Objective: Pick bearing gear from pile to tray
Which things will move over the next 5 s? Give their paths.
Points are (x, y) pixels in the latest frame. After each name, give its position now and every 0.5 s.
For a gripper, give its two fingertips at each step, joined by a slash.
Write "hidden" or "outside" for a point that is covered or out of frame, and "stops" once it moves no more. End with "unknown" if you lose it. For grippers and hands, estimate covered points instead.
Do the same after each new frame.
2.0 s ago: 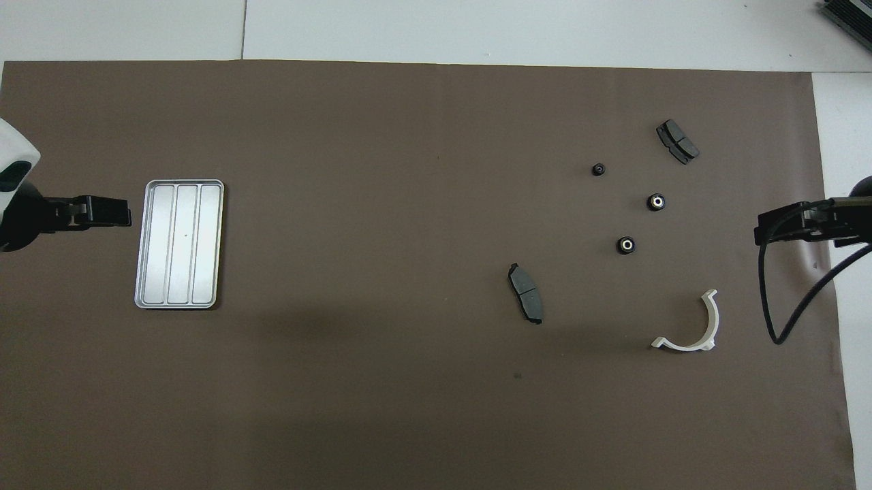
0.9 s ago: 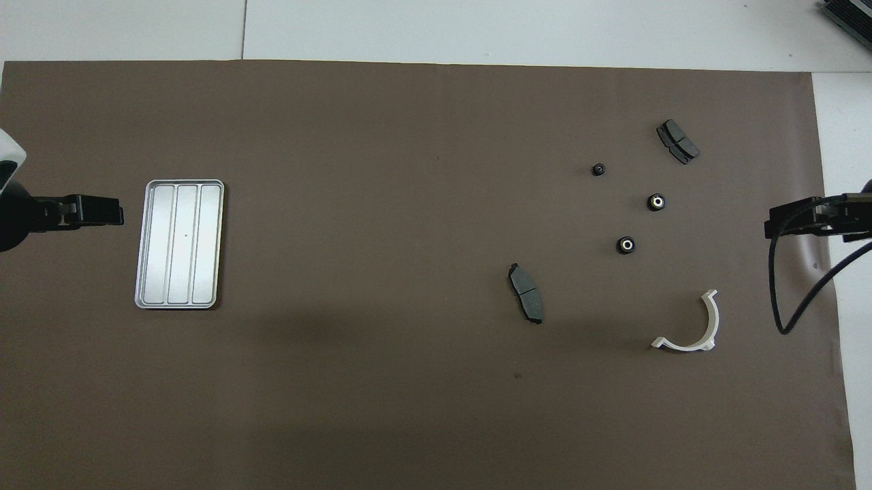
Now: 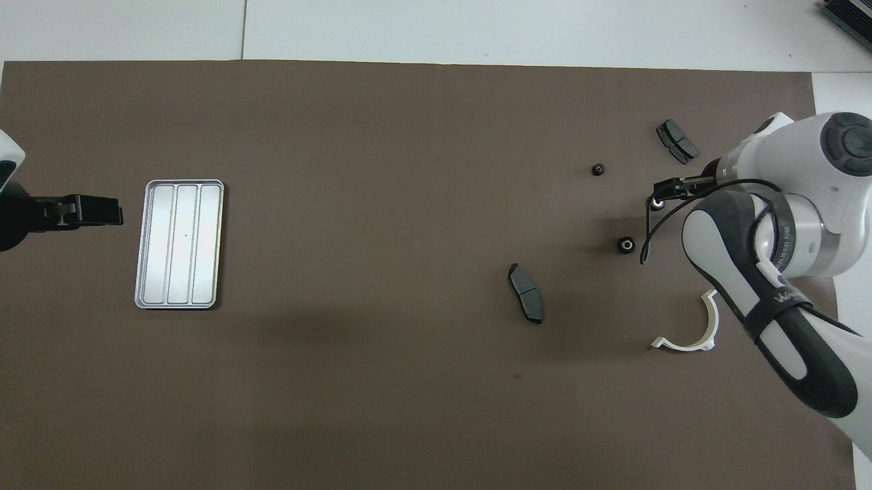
robot's right gripper: (714, 192)/(664, 194) (694, 197)/(647, 199) (688, 200)/(642, 203) (680, 200)/(640, 201) (676, 201)/(641, 202) (674, 201)/(643, 201) (670, 200)/(649, 200) (665, 197)/(648, 198) (621, 176)/(602, 173) (507, 197)/(488, 194) (434, 237)/(417, 233)

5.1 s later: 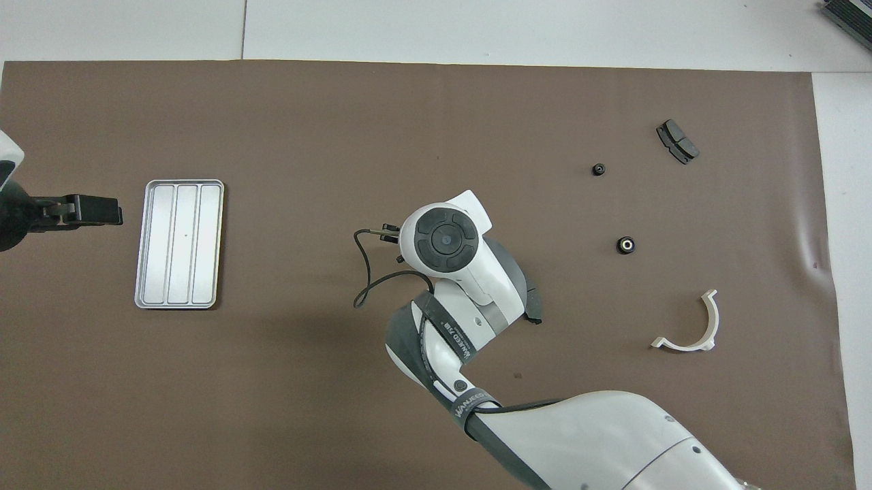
robot's left gripper: (111, 213)/(37, 221) (111, 213)/(37, 221) (111, 214)/(37, 221) (115, 218)/(40, 225) (115, 222)/(41, 231) (119, 235)/(45, 245) (189, 270)/(116, 272) (290, 264)/(223, 268) (379, 243)/(323, 249) (420, 234)/(368, 240) (433, 233)/(383, 240)
robot's right gripper: (431, 240)/(414, 236) (424, 254)/(400, 249) (473, 240)/(425, 227) (627, 205)/(573, 206) (666, 229)/(622, 244) (655, 238)/(612, 253) (649, 244)/(613, 256) (644, 248)/(616, 257) (643, 243)/(617, 253) stops

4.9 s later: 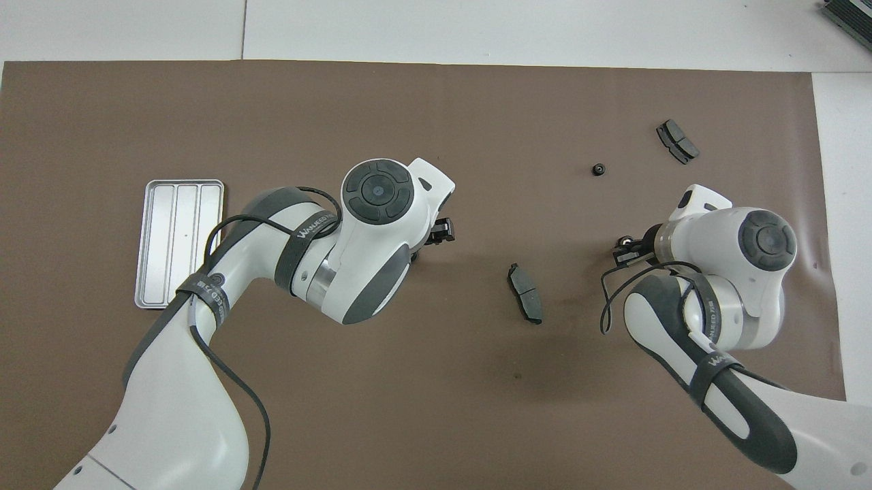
black bearing gear: (625, 245) (627, 237) hidden hidden hidden hidden hidden hidden hidden (414, 256) (413, 256)
robot's left gripper: (431, 236)/(382, 242) (432, 232)/(384, 239) (429, 242)/(383, 248) (429, 250)/(385, 255) (422, 251)/(392, 255) (416, 251)/(399, 253) (414, 249)/(397, 252) (333, 212)/(314, 215) (216, 208)/(197, 208) (182, 220)/(164, 219) (197, 216)/(161, 213)
robot's right gripper: (637, 245)/(621, 250) (637, 238)/(621, 243) (641, 225)/(624, 227) (632, 223)/(614, 224) (629, 224)/(611, 224) (623, 221)/(604, 221) (602, 222)/(583, 221) (552, 233)/(533, 230) (459, 245)/(443, 240) (426, 261)/(406, 254) (483, 231)/(438, 213)

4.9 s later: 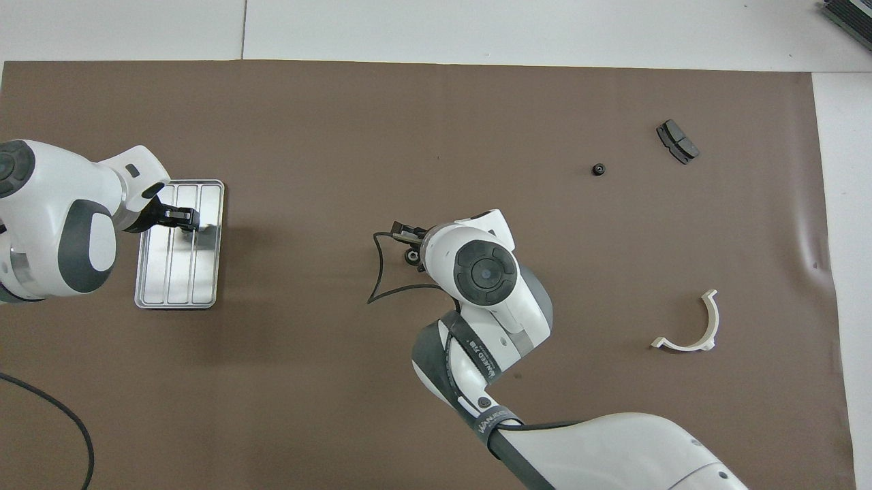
robot's left gripper: (191, 219)/(166, 217) (234, 202)/(189, 200) (342, 219)/(303, 223) (404, 247)/(366, 249) (421, 252)/(384, 252) (428, 257)/(392, 256) (427, 255)/(392, 254) (425, 253)/(391, 249) (423, 252)/(394, 247) (418, 252)/(402, 249) (419, 253)/(402, 249)
robot's right gripper: (455, 247)/(412, 231) (580, 192)/(531, 181) (643, 169)/(593, 171) (634, 163)/(587, 166) (621, 165)/(592, 167) (613, 167)/(592, 168) (610, 171)/(589, 173) (610, 174)/(589, 176) (610, 174)/(590, 176) (604, 175)/(594, 176) (606, 170)/(596, 170)

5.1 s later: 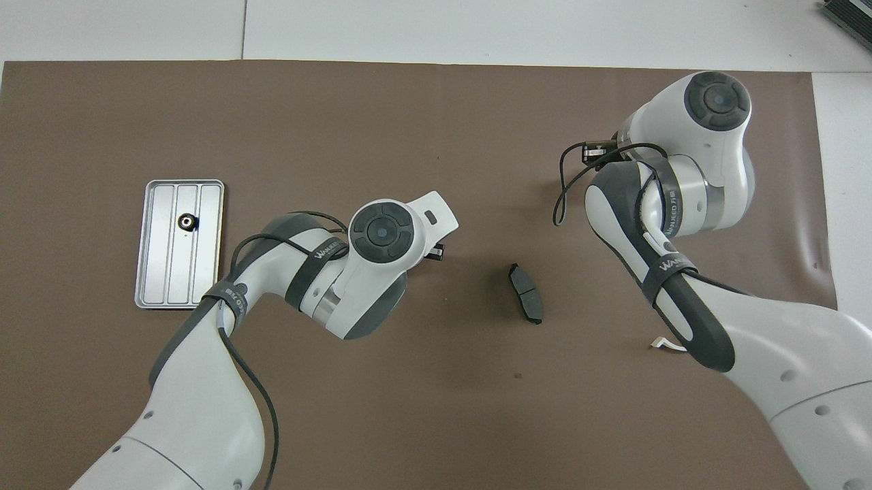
black bearing gear: hidden hidden (170, 213) (163, 254) (168, 261) hidden (168, 261) stops
robot's left gripper: (410, 243)/(393, 240) (279, 192)/(261, 191) (160, 217)/(144, 212) (170, 254)/(152, 249) (203, 243)/(161, 236) (319, 220)/(280, 220) (395, 215)/(363, 211) (414, 217)/(385, 211) (421, 241)/(395, 234) (417, 246)/(394, 239) (414, 245)/(396, 240)
robot's right gripper: (612, 166)/(601, 166) (602, 172)/(590, 170) (488, 199)/(477, 195) (421, 233)/(411, 229) (428, 247)/(395, 235) (496, 206)/(449, 191) (632, 163)/(575, 151) (747, 169)/(683, 158) (830, 197)/(759, 188) (858, 233)/(782, 224) (854, 237)/(778, 228)

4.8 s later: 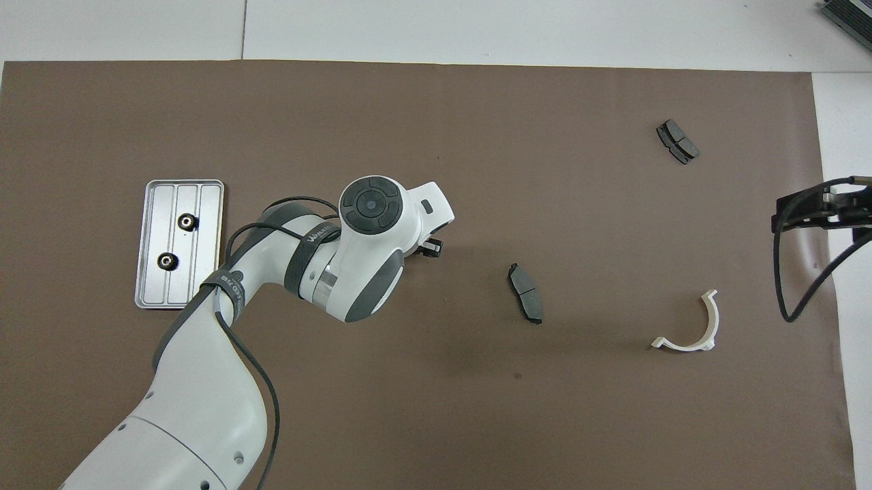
small black gear: hidden hidden hidden hidden hidden hidden (194, 197) (167, 229) (181, 263) (188, 279) (188, 279)
robot's left gripper: (415, 245)/(395, 240) (414, 245)/(396, 240) (412, 243)/(400, 239) (411, 241)/(399, 238) (363, 200)/(351, 198) (232, 188)/(221, 184) (162, 220)/(153, 214) (182, 256)/(174, 249) (193, 263)/(165, 242) (175, 241)/(139, 221) (126, 211)/(75, 200)

